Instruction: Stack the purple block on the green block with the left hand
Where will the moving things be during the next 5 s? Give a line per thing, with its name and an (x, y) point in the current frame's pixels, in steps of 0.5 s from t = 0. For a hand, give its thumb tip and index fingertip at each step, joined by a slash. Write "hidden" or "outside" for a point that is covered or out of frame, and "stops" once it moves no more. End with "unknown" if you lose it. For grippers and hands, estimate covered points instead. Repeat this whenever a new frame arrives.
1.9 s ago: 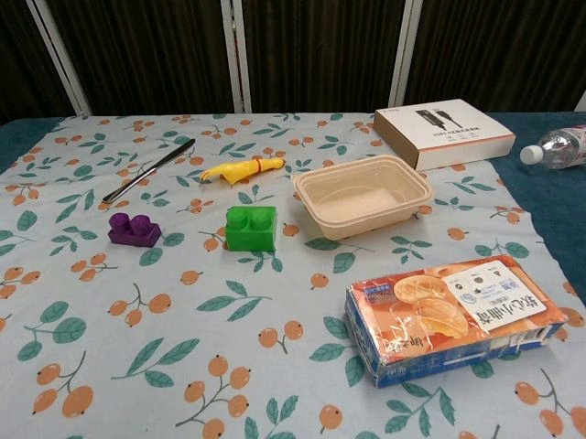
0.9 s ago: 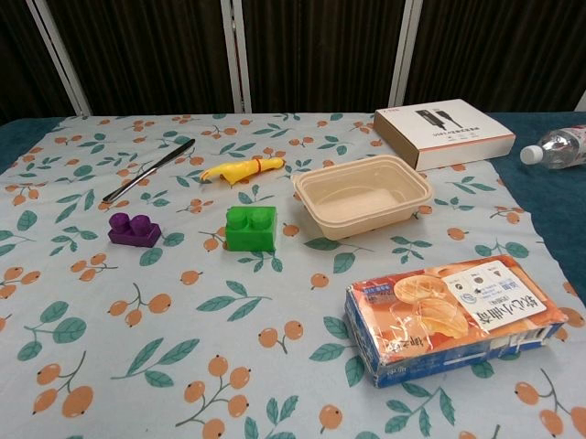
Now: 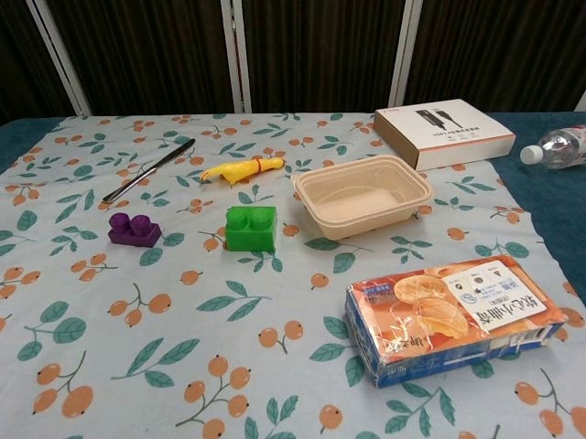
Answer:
silver robot hand: outside (47, 200)/(68, 157) (95, 226)/(118, 185) (113, 244)/(135, 204) (123, 247)/(144, 211) (130, 246)/(148, 214) (136, 248)/(152, 219) (131, 247)/(145, 220) (129, 247)/(144, 220) stops

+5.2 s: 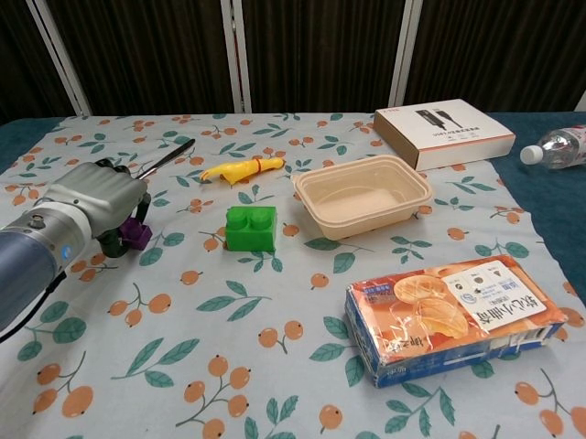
purple block: (126, 230) (126, 231) (126, 226) (128, 201) (148, 178) (199, 176) (221, 190) (228, 200) (233, 201) (246, 202) (251, 207)
silver robot hand: (125, 249)/(138, 222) (125, 250)/(138, 223) (124, 245)/(138, 218) (128, 220)/(140, 193) (148, 197)/(159, 168) (200, 194)/(211, 165) (222, 208)/(233, 178) (230, 217)/(239, 188) (235, 218)/(245, 188) (246, 219)/(257, 189) (252, 225)/(262, 195)

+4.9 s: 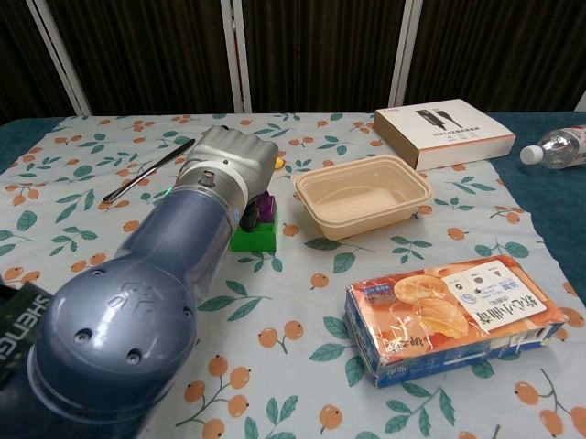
purple block: (250, 207) (255, 209) (252, 211) (251, 216) (252, 216) (249, 210) (243, 195) (239, 205) (243, 214) stops
green block: (252, 229) (256, 229) (255, 229) (255, 230) (255, 229) (254, 222) (250, 205) (244, 216) (246, 228) stops
silver robot hand: (251, 225)/(261, 195) (256, 228)/(266, 198) (254, 230)/(263, 200) (254, 235)/(263, 205) (254, 237)/(264, 206) (251, 231)/(261, 199) (242, 217)/(255, 184) (233, 226)/(251, 189) (206, 220)/(231, 171) (173, 197)/(199, 139) outside

